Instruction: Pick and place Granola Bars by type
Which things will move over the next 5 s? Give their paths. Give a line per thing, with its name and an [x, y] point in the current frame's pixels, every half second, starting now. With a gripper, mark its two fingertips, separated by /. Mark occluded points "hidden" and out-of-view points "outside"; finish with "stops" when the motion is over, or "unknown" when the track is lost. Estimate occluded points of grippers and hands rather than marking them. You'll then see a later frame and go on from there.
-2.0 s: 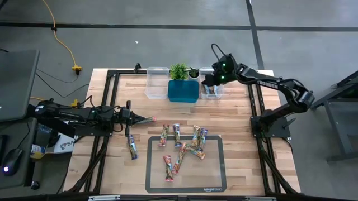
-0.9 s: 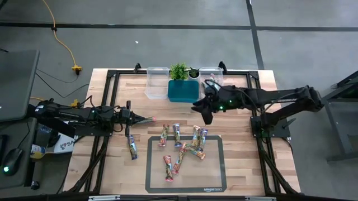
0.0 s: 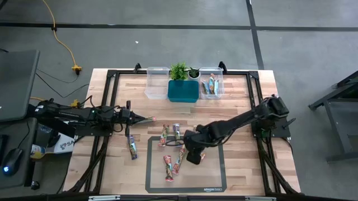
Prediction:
orange-ended granola bar: [195, 151] [195, 151] [195, 151] [195, 151] [195, 152] hidden [187, 150] [178, 143] [169, 119] [177, 94] [201, 67]
robot's right gripper: [190, 150]/[192, 146] [192, 153]/[193, 148] [191, 155]/[193, 148] [192, 154]/[194, 148] [192, 155]/[194, 149] [195, 159]/[197, 156] [194, 158]/[195, 157] [182, 152]/[183, 150] [167, 125]/[168, 124] [169, 98]/[170, 96] [200, 68]/[202, 66]

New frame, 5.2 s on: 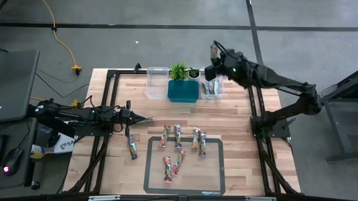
orange-ended granola bar: [214, 56] [215, 65] [214, 79] [213, 79] [212, 81] [210, 83] stops
robot's right gripper: [210, 60]/[212, 59] [213, 70]/[215, 70] [213, 83]/[215, 83] [213, 83]/[215, 82] [208, 80]/[212, 79] [194, 82]/[196, 80] [190, 90]/[191, 87] [192, 98]/[195, 95] [190, 126]/[194, 124] [190, 134]/[195, 134] [191, 136]/[199, 135]

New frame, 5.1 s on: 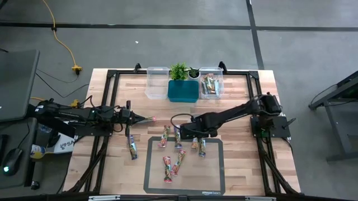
orange-ended granola bar: [196, 138] [196, 138] [196, 138] [195, 138] [195, 138] [195, 138] [192, 138] [189, 135] [192, 125] [199, 112] [207, 99]
robot's right gripper: [191, 136]/[198, 135] [191, 136]/[198, 135] [194, 135]/[200, 135] [191, 135]/[198, 135] [193, 134]/[197, 134] [194, 134]/[196, 134] [191, 135]/[192, 134] [185, 131]/[186, 131] [186, 121]/[187, 121] [195, 116]/[195, 115] [205, 96]/[206, 95]

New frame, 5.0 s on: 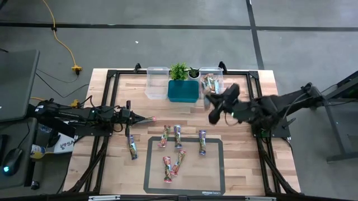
orange-ended granola bar: [207, 99] [215, 74] [214, 70] [213, 81] stops
robot's right gripper: [205, 96]/[206, 95] [215, 68]/[216, 68] [211, 67]/[211, 67] [211, 76]/[212, 76] [212, 77]/[213, 77] [211, 79]/[214, 78] [210, 75]/[214, 74] [208, 76]/[211, 75] [200, 98]/[203, 97] [187, 124]/[190, 123] [179, 138]/[183, 136]

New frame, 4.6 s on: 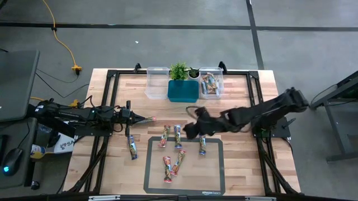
blue-ended granola bar: [202, 142] [202, 142] [202, 142] [202, 142] [202, 142] [202, 142] [202, 142] [202, 142] [197, 141] [187, 136] hidden
robot's right gripper: [183, 129]/[186, 128] [185, 137]/[190, 136] [200, 146]/[205, 145] [199, 148]/[207, 147] [199, 143]/[207, 142] [199, 143]/[206, 142] [199, 144]/[205, 144] [200, 144]/[204, 144] [198, 144]/[200, 143] [188, 138]/[190, 138] [177, 107]/[178, 107]

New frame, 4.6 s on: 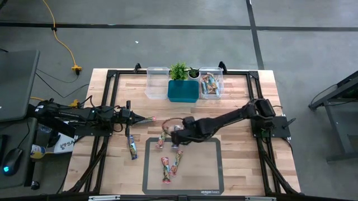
blue-ended granola bar: [185, 135] hidden hidden hidden hidden [187, 98] [187, 98] [187, 98] [187, 98] [187, 98] hidden
robot's right gripper: [185, 135]/[186, 135] [178, 101]/[179, 101] [183, 92]/[184, 91] [187, 87]/[187, 85] [182, 88]/[182, 87] [191, 98]/[191, 97] [191, 99]/[191, 97] [188, 99]/[189, 94] [174, 89]/[174, 84] [176, 96]/[177, 91] [165, 111]/[167, 105]

